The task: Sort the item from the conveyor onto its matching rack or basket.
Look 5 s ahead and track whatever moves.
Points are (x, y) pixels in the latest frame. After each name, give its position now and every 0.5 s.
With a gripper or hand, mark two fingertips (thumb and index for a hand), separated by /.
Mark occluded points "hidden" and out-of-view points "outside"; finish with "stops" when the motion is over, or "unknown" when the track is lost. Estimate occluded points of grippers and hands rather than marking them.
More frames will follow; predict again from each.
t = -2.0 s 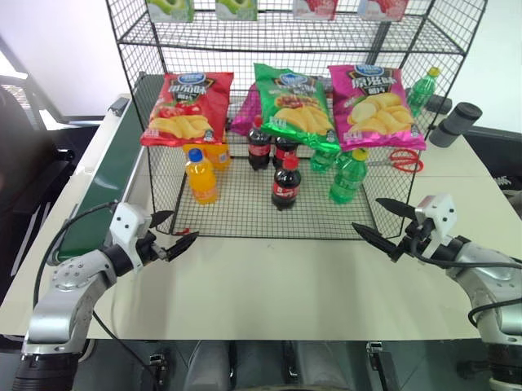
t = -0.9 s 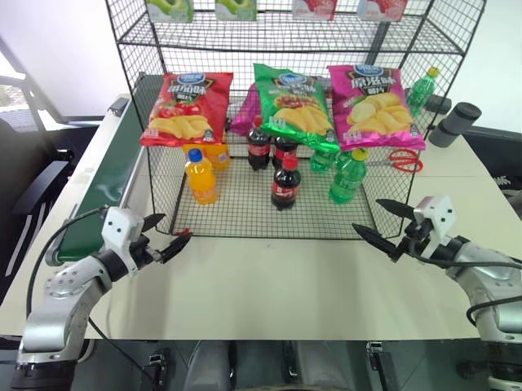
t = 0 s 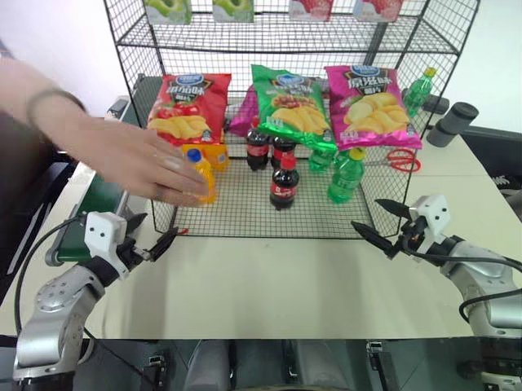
cola bottle with red cap: (285, 184) (285, 184) (184, 123) (59, 46) (92, 51) (137, 75) (132, 81) (126, 92) (121, 102) (114, 115) (106, 129)
left gripper: (148, 213)/(178, 226) (146, 212)/(176, 226) (147, 211)/(177, 225) (146, 211)/(176, 223) (111, 206)/(147, 212) (67, 203)/(107, 200) (77, 204)/(117, 202) stops
right gripper: (374, 200)/(351, 221) (381, 201)/(356, 222) (378, 201)/(353, 222) (374, 200)/(349, 221) (353, 197)/(329, 219) (325, 191)/(301, 213) (328, 190)/(303, 209) (324, 189)/(299, 211) (306, 194)/(285, 218) (293, 199)/(275, 227) (293, 207)/(276, 236)
human hand: (184, 156)/(207, 179) (287, 160)/(309, 157) outside outside (65, 11)/(83, 12) (117, 16)/(133, 21) outside outside outside outside outside

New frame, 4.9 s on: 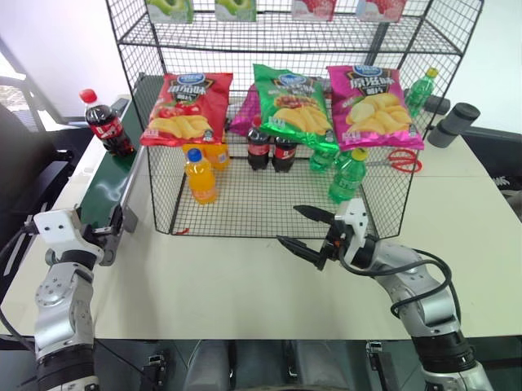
cola bottle with red cap: (108, 126) (99, 142) (90, 159) (79, 179) (71, 194) (91, 147) (173, 174) (237, 203) (255, 196) (272, 189) (279, 184)
left gripper: (80, 207)/(119, 204) (77, 206)/(116, 202) (67, 204)/(110, 200) (62, 199)/(105, 194) (62, 199)/(97, 196) (90, 156)/(130, 163) (170, 181)/(201, 199) (225, 207)/(245, 232) (209, 209)/(230, 234) (193, 211)/(214, 236) (196, 206)/(220, 230)
right gripper: (293, 207)/(276, 236) (292, 207)/(275, 236) (291, 206)/(274, 234) (290, 207)/(272, 235) (289, 206)/(272, 235) (269, 194)/(255, 227) (247, 188)/(233, 216) (243, 187)/(222, 212) (261, 182)/(239, 202) (279, 177)/(256, 192) (288, 176)/(265, 183)

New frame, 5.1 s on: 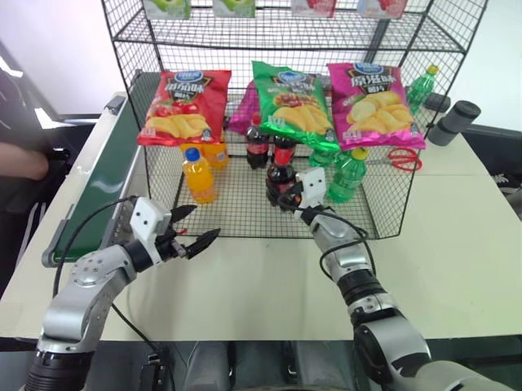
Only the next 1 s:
right gripper: (290, 174)/(267, 181) (286, 170)/(259, 179) (312, 187)/(291, 213)

